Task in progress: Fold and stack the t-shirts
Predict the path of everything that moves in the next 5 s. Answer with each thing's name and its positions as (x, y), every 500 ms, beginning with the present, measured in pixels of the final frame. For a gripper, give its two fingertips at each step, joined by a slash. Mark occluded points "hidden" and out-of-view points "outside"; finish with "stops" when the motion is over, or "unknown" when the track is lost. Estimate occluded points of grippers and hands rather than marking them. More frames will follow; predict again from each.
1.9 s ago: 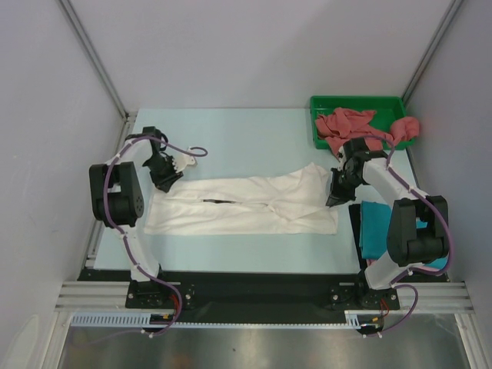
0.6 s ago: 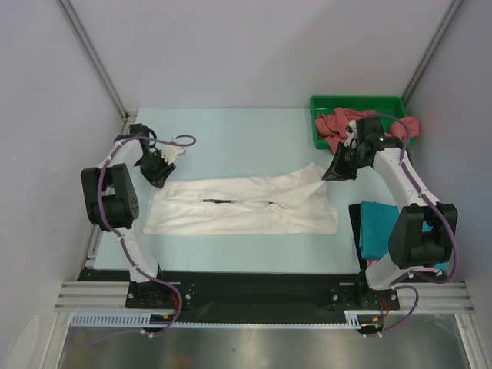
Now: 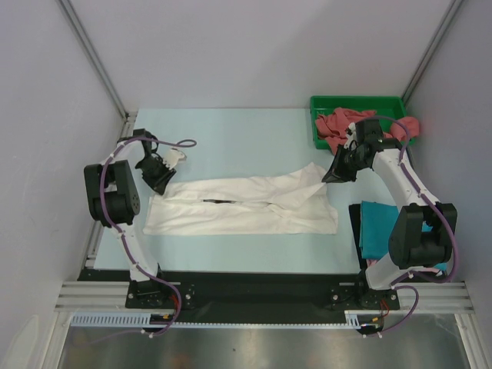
white t-shirt: (248, 204) (248, 204) (248, 204) (241, 201) (246, 204) (247, 204) (247, 204) (247, 204) (243, 201) (234, 188) (238, 198)
robot's left gripper: (159, 190)/(163, 194) (159, 192)/(163, 196) (161, 200)/(161, 200) (156, 164)/(156, 164) (156, 197)/(157, 197) (155, 196)/(157, 201) (163, 197)/(167, 201) (157, 203)/(160, 207) (156, 201)/(156, 201) (144, 135)/(144, 135) (150, 173)/(150, 173)
robot's right gripper: (324, 181)/(324, 181) (324, 181)/(324, 181) (325, 180)/(325, 180) (323, 157)/(323, 157) (323, 183)/(323, 183) (323, 189)/(323, 189) (324, 190)/(324, 190) (325, 192)/(325, 192) (323, 186)/(323, 186) (322, 135)/(322, 135) (325, 161)/(325, 161)

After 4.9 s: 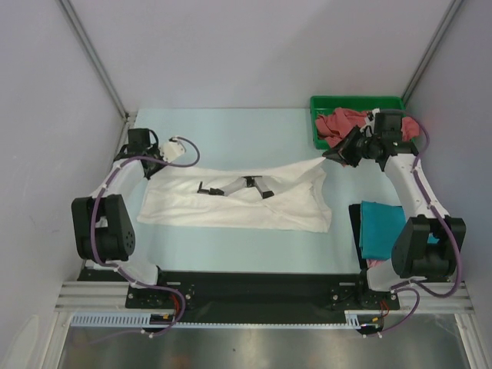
robot's left gripper: (150, 168)/(150, 168) (149, 188)/(149, 188) (193, 158)/(197, 169) (273, 186)/(274, 198) (282, 197)/(282, 208) (283, 194)/(283, 205) (282, 199)/(282, 199) (277, 192)/(277, 192) (268, 210)/(268, 210) (265, 216)/(264, 218) (258, 194)/(258, 206)
robot's right gripper: (324, 155)/(324, 155) (320, 192)/(320, 192) (316, 179)/(316, 179) (315, 166)/(315, 166) (311, 166)/(311, 166) (309, 171)/(309, 171) (310, 171)/(310, 171) (314, 174)/(314, 174) (313, 220)/(313, 220) (313, 227)/(313, 227) (320, 199)/(324, 202)

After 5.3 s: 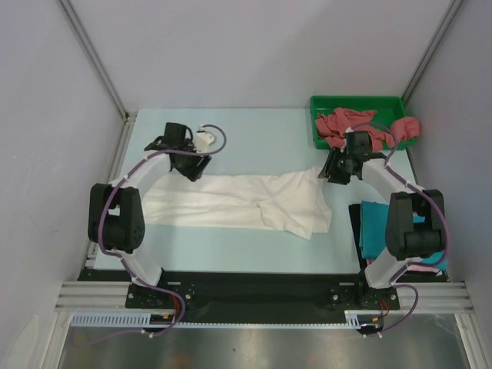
robot's left gripper: (190, 167)/(201, 177) (156, 179)/(169, 184) (162, 182)/(163, 183) (156, 179)/(166, 183) (147, 171)/(163, 176) (159, 179)/(159, 179) (152, 209)/(152, 209) (170, 243)/(171, 244) (206, 254)/(206, 258) (198, 245)/(200, 259) (184, 236)/(186, 258)
robot's right gripper: (320, 176)/(329, 180) (314, 177)/(315, 178) (318, 163)/(318, 163) (320, 170)/(325, 173) (320, 180)/(334, 186) (321, 220)/(331, 226) (319, 196)/(319, 196) (296, 151)/(296, 151) (288, 133)/(289, 134) (294, 116)/(304, 122) (290, 135)/(301, 141)

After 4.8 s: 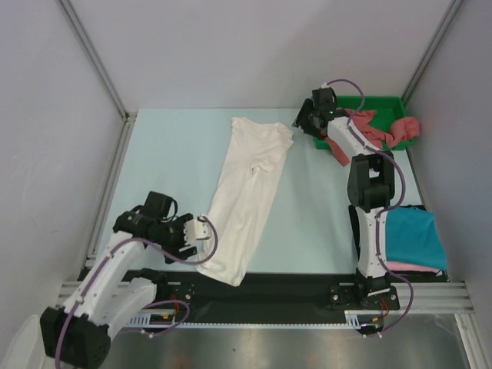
white t-shirt: (247, 198) (247, 198) (250, 185) (250, 184) (250, 184) (249, 186) (248, 188) stops
robot's left gripper: (185, 237)/(187, 258) (193, 232)/(194, 253) (209, 229)/(209, 250) (224, 245)/(217, 260) (218, 256)/(211, 272) (222, 252)/(219, 257) (217, 264)/(214, 268) (217, 259)/(213, 265) (219, 257)/(216, 261) (211, 261)/(211, 261) (215, 260)/(212, 265)
robot's right gripper: (294, 125)/(305, 131) (291, 137)/(291, 137) (285, 117)/(286, 118) (285, 100)/(295, 108) (265, 180)/(279, 183) (257, 251)/(267, 252) (269, 256)/(269, 256) (269, 256)/(269, 256) (272, 256)/(272, 256) (276, 257)/(276, 257) (274, 257)/(280, 258)

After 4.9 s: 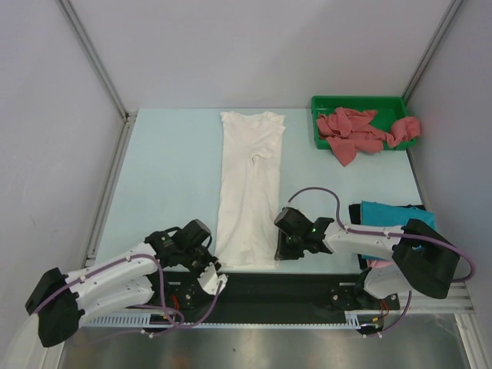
white t-shirt: (249, 190) (249, 190) (249, 193) (249, 174) (249, 168) (250, 164) stops
robot's left gripper: (214, 262)/(211, 266) (224, 252)/(211, 266) (224, 264)/(224, 264) (223, 219)/(223, 219) (228, 171)/(228, 171) (228, 166)/(229, 171) (211, 136)/(218, 144) (227, 162)/(230, 167) (224, 149)/(230, 156) (225, 185)/(227, 199) (222, 204)/(222, 212)
robot's right gripper: (276, 258)/(279, 258) (274, 264)/(279, 264) (277, 265)/(277, 265) (276, 218)/(276, 218) (278, 170)/(278, 170) (274, 163)/(281, 165) (280, 157)/(290, 159) (270, 166)/(273, 167) (276, 159)/(282, 162) (270, 197)/(283, 199) (273, 206)/(275, 207)

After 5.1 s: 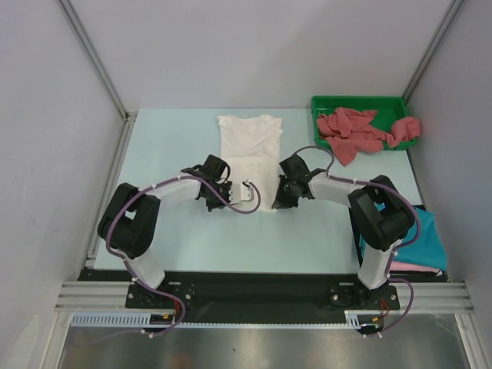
white t-shirt: (249, 164) (255, 181) (257, 212) (261, 199) (262, 191) (261, 190) (261, 190) (261, 189) (261, 188) stops
robot's left gripper: (223, 206)/(223, 207) (221, 216)/(221, 216) (213, 237)/(213, 237) (234, 172)/(234, 172) (240, 159)/(240, 159) (225, 147)/(232, 154) (220, 169)/(232, 177) (220, 163)/(232, 170) (219, 167)/(235, 171) (236, 171)/(239, 171) (238, 169)/(238, 169)
robot's right gripper: (274, 207)/(274, 207) (278, 227)/(278, 227) (278, 257)/(278, 257) (295, 192)/(295, 192) (296, 177)/(297, 177) (304, 163)/(315, 170) (284, 194)/(303, 202) (275, 184)/(292, 190) (279, 179)/(298, 184) (281, 176)/(285, 177) (275, 172)/(295, 176)

